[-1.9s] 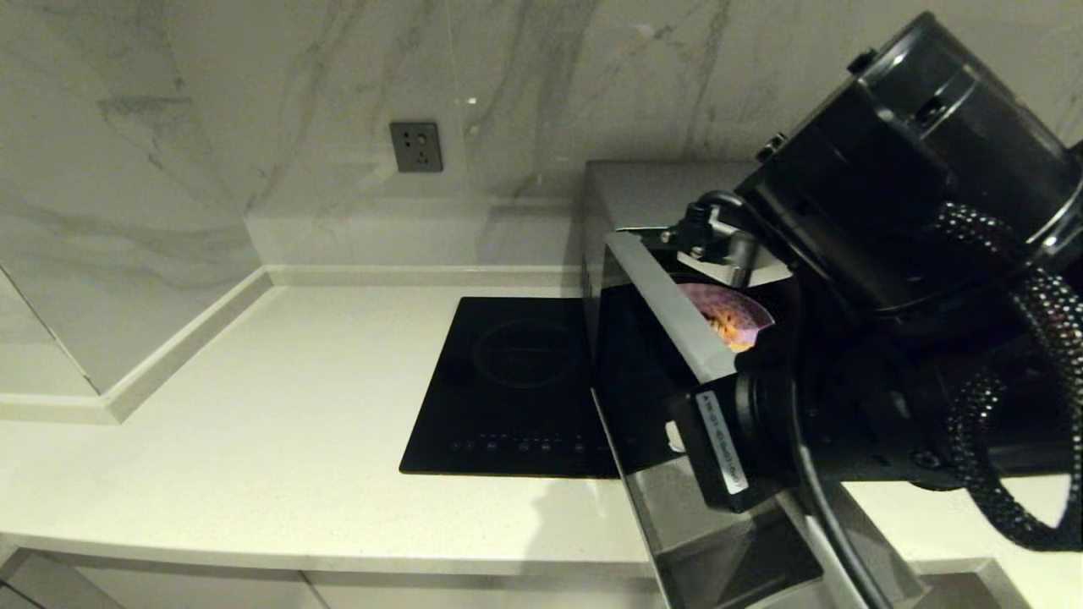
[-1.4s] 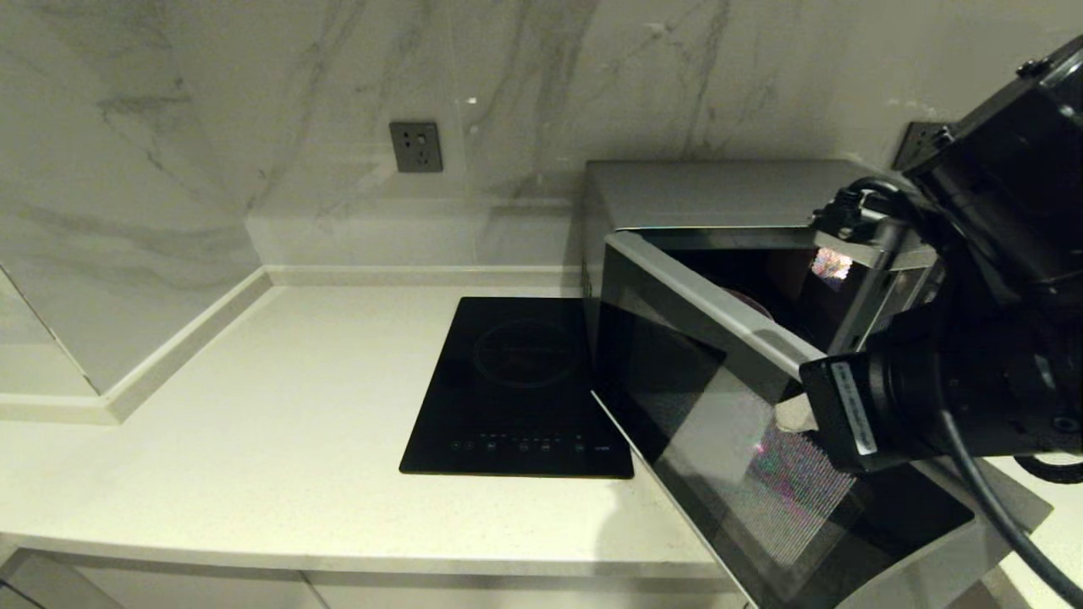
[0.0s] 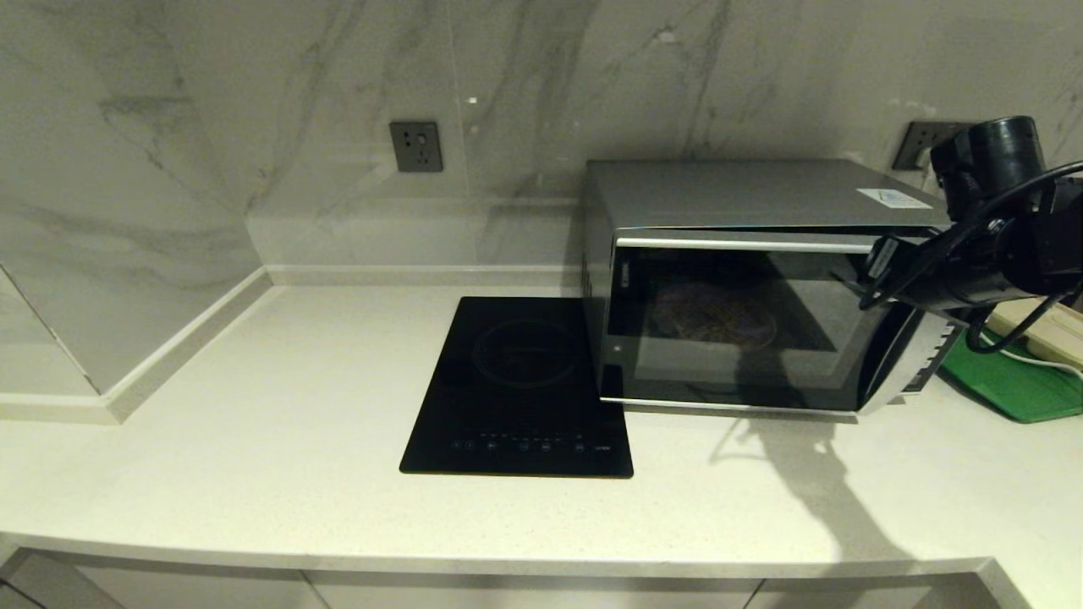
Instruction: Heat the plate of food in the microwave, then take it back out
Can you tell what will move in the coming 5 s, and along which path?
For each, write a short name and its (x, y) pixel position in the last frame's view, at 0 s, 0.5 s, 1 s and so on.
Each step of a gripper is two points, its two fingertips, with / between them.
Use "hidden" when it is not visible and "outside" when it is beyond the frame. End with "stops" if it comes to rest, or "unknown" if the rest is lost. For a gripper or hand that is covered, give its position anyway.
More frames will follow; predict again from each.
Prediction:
robot's right gripper: (879, 295)/(881, 296) (897, 293)/(899, 294) (897, 281)/(899, 282) (891, 272)/(893, 273) (927, 284)/(929, 286) (1051, 350)/(1052, 352) (1031, 482)/(1032, 484) (993, 448)/(994, 449) (937, 432)/(937, 433) (907, 406)/(907, 406) (904, 391)/(905, 392)

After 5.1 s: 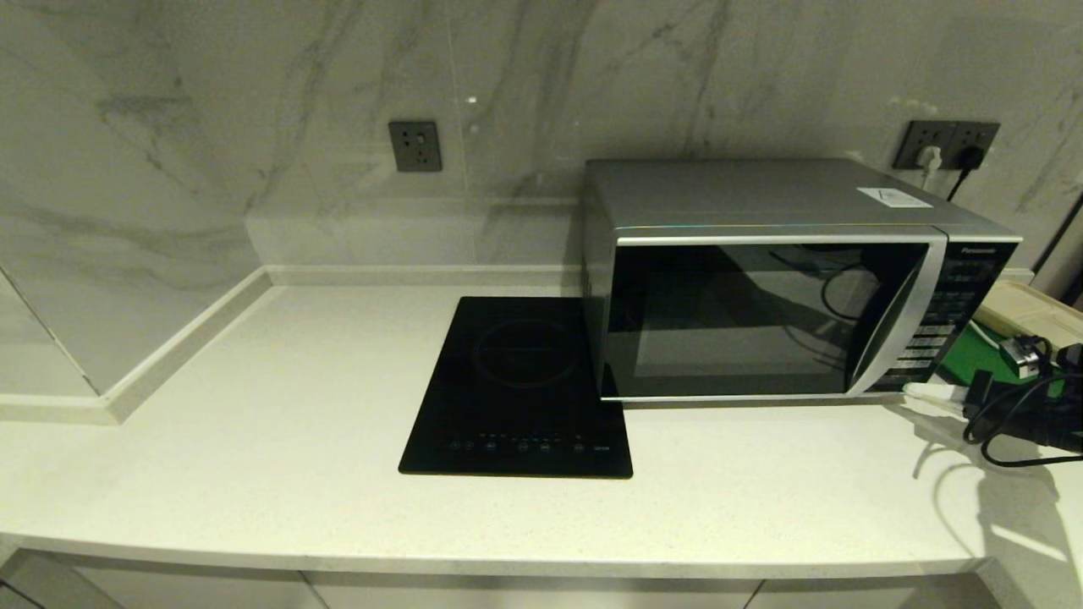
robot's right gripper: (903, 390)/(903, 390) (901, 381)/(901, 382) (901, 382)/(901, 383) (919, 401)/(919, 402) (991, 356)/(992, 357) (937, 266)/(939, 266) outside outside outside outside outside

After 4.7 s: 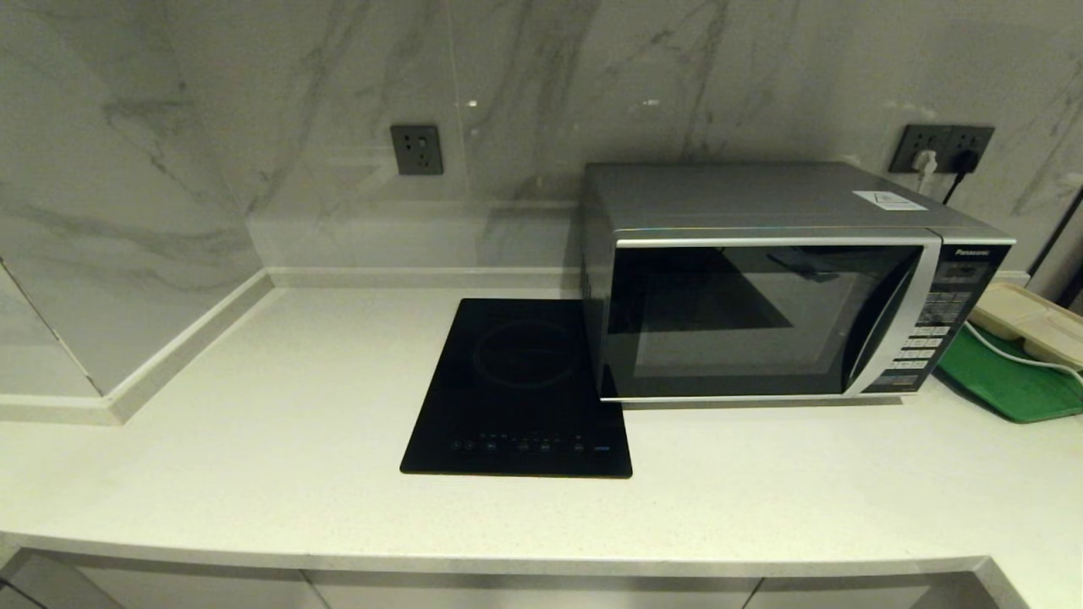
robot's right gripper: outside outside outside outside outside (931, 350)/(963, 349) (862, 330)/(931, 328) (853, 337)/(933, 335) (878, 335)/(964, 336) (884, 330)/(973, 333) (886, 338)/(975, 350)

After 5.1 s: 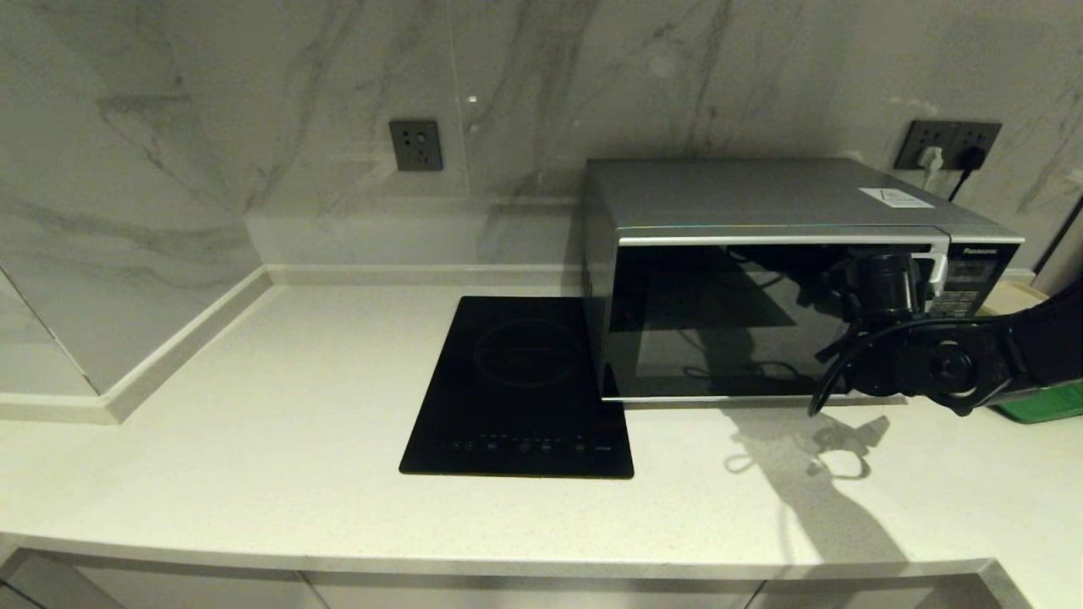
robot's right gripper: (888, 339)/(978, 351) (898, 341)/(990, 356) (892, 338)/(990, 354) (879, 348)/(975, 362) (881, 341)/(972, 356) (895, 340)/(987, 358) (905, 342)/(1000, 363) (911, 352)/(1014, 373) (830, 346)/(901, 356) (908, 272)/(911, 272) (899, 204)/(902, 205)

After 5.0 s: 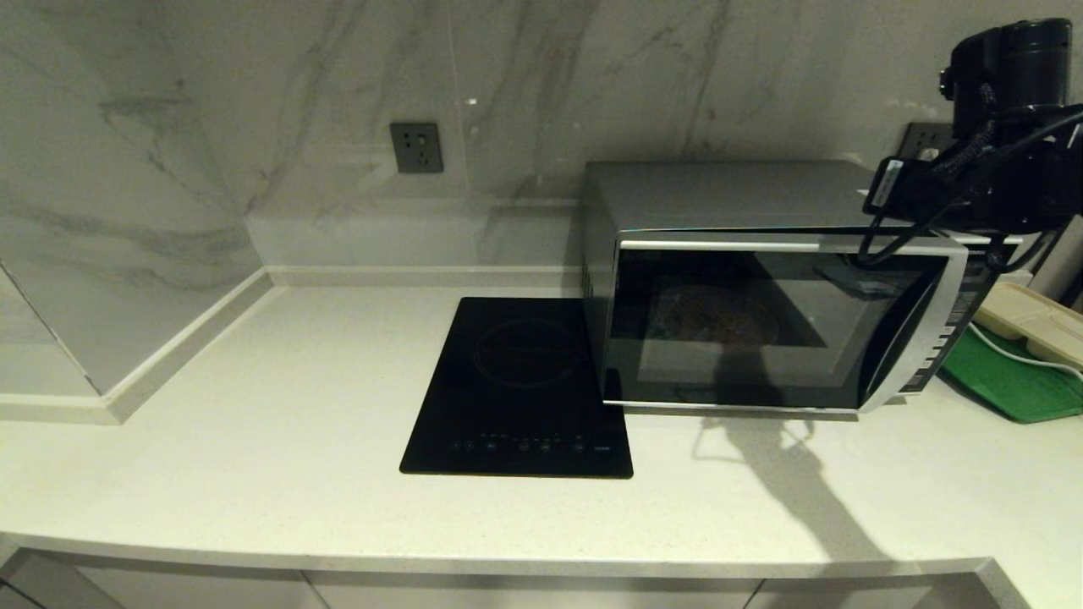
microwave door: (777, 326) (777, 326) (781, 333) (785, 341) (790, 348) (795, 355) (795, 355) (797, 358) (801, 374) (790, 410) (730, 447)
robot's right gripper: (899, 204)/(902, 205) (872, 223)/(874, 224) (868, 240)/(870, 241) (876, 256)/(878, 257) (912, 254)/(915, 255) (983, 266)/(986, 267) (933, 236)/(935, 237) (916, 267)/(919, 268) (924, 291)/(927, 292) (954, 358)/(956, 359) (975, 399)/(977, 399)

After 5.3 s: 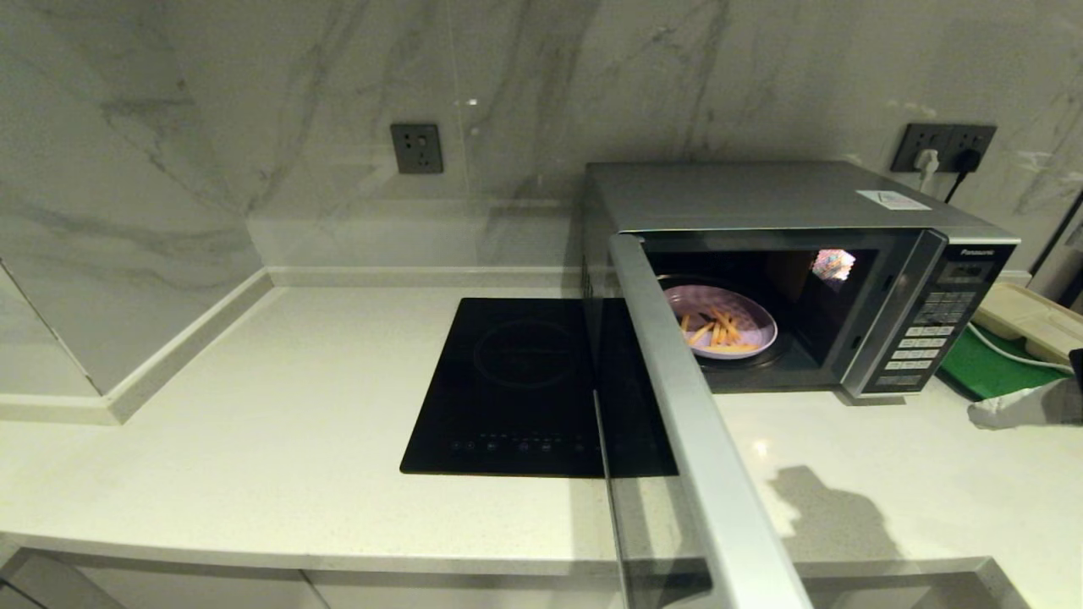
microwave door: (668, 464) (687, 464) (711, 461) (683, 465) (642, 467) stops
robot's right gripper: (967, 414)/(969, 414) (867, 414)/(868, 413) (791, 430)/(792, 429) (734, 428)/(736, 427) (697, 426)/(699, 424) (670, 426)/(672, 425) (677, 423)/(679, 421) (746, 343)/(749, 343) (800, 321)/(802, 322) (791, 340)/(793, 341) (772, 334)/(807, 366)

